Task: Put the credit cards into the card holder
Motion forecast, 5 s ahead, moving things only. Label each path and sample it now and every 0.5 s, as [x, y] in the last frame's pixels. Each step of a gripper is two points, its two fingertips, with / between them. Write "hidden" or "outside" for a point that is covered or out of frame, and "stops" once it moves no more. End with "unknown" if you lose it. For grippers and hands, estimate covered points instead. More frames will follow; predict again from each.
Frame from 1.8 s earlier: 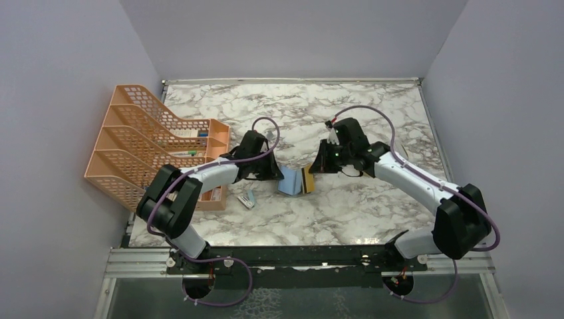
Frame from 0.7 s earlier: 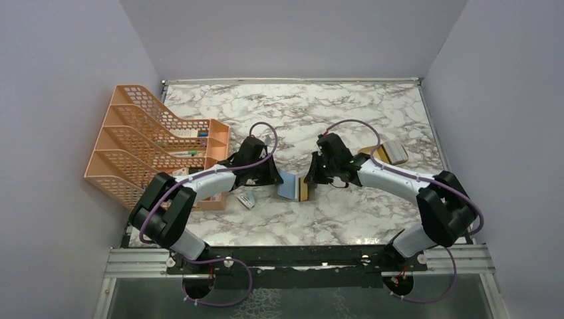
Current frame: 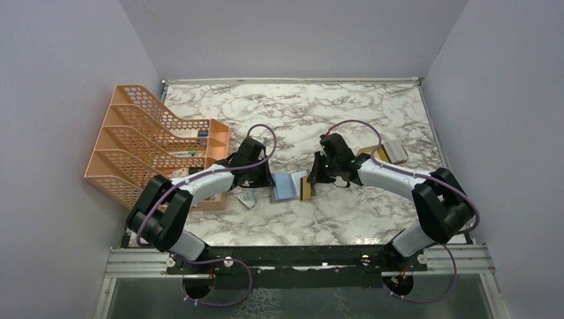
robot's right gripper: [309, 179]/[310, 180] [303, 175]/[304, 175] [301, 170]/[302, 170] [305, 173]/[306, 173] [308, 171]/[309, 171] [305, 171]/[306, 171] [304, 171]/[305, 171] [304, 176]/[305, 176] [304, 175]/[305, 175] [303, 176]/[304, 177] [302, 178]/[302, 179]

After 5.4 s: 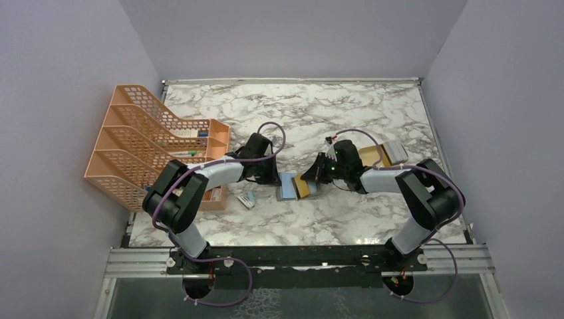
robot's right gripper: [301, 178]/[302, 178] [302, 176]/[302, 177] [303, 178]/[304, 178] [303, 177]/[304, 177] [304, 179]/[305, 180] [302, 181]/[304, 182] [303, 177]/[312, 180] [299, 183]/[305, 185] [296, 181]/[299, 182] [299, 179]/[307, 180] [299, 189]/[303, 190]

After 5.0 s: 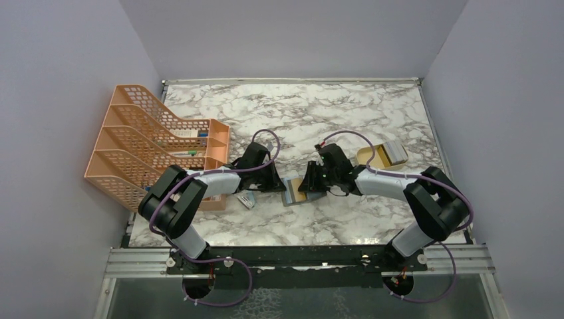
gold credit card with black stripe: [297, 189] [296, 189] [295, 189] [296, 187] [301, 180] [301, 177] [298, 179] [296, 180] [297, 182] stops
robot's left gripper: [285, 188]/[285, 188] [285, 188]/[285, 188] [284, 189]/[284, 189] [284, 189]/[284, 189] [279, 185]/[282, 184] [278, 174]/[289, 171] [283, 179]/[294, 175] [290, 174]/[290, 174] stops
robot's right gripper: [299, 189]/[303, 190] [299, 192]/[302, 192] [302, 189]/[303, 189] [297, 190]/[298, 190] [306, 178]/[307, 179] [304, 180]/[305, 180] [302, 183]/[303, 183] [301, 183]/[301, 183] [302, 186]/[302, 186] stops

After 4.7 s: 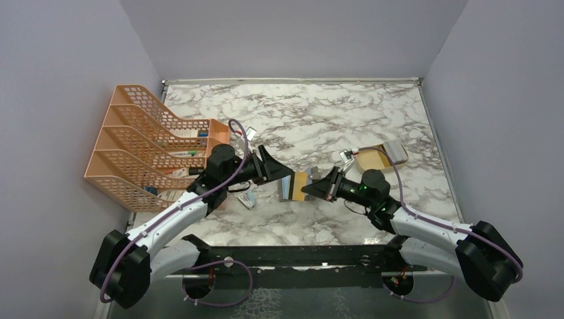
robot's right gripper: [302, 188]/[303, 188] [301, 188]/[301, 188] [303, 183]/[309, 184] [306, 176]/[312, 175] [316, 186]/[320, 185] [318, 188]/[321, 188] [318, 188]/[320, 188] [318, 188]/[320, 188] [318, 188]/[320, 188] [317, 188]/[319, 188] [313, 190]/[315, 190]

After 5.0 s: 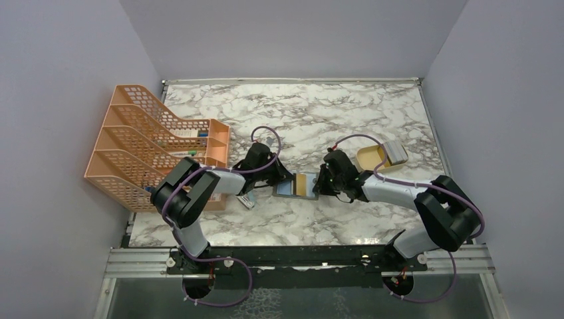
robot's left gripper: [293, 177]/[293, 177] [296, 177]/[296, 177] [300, 180]/[301, 180] [294, 178]/[302, 176] [294, 179]/[304, 177] [302, 182]/[311, 180] [299, 179]/[310, 177] [282, 178]/[296, 175] [279, 178]/[294, 176] [281, 178]/[295, 176] [287, 179]/[300, 177]

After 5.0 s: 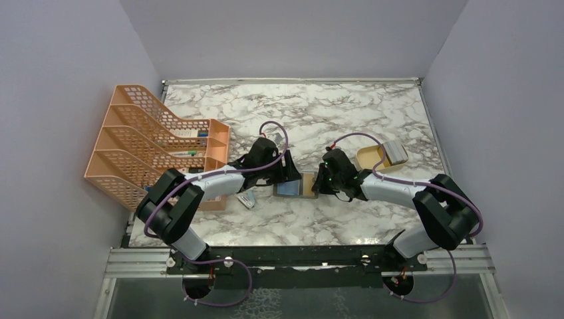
gold credit card: [385, 156] [385, 156] [385, 156] hidden [385, 156] [385, 156] [385, 156] [385, 156] [385, 156] [384, 152] [368, 133]
robot's left gripper: [287, 179]/[301, 177] [292, 178]/[301, 176] [284, 176]/[290, 176] [285, 164]/[297, 164] [286, 178]/[298, 179] [277, 174]/[289, 178] [272, 174]/[284, 179] [270, 175]/[283, 179] stops
robot's right gripper: [313, 188]/[315, 188] [313, 188]/[318, 189] [315, 174]/[322, 175] [322, 147]/[331, 147] [365, 136]/[376, 137] [379, 145]/[393, 145] [384, 153]/[396, 151] [389, 152]/[396, 151] [391, 150]/[395, 150] [391, 142]/[393, 142] [375, 126]/[376, 127]

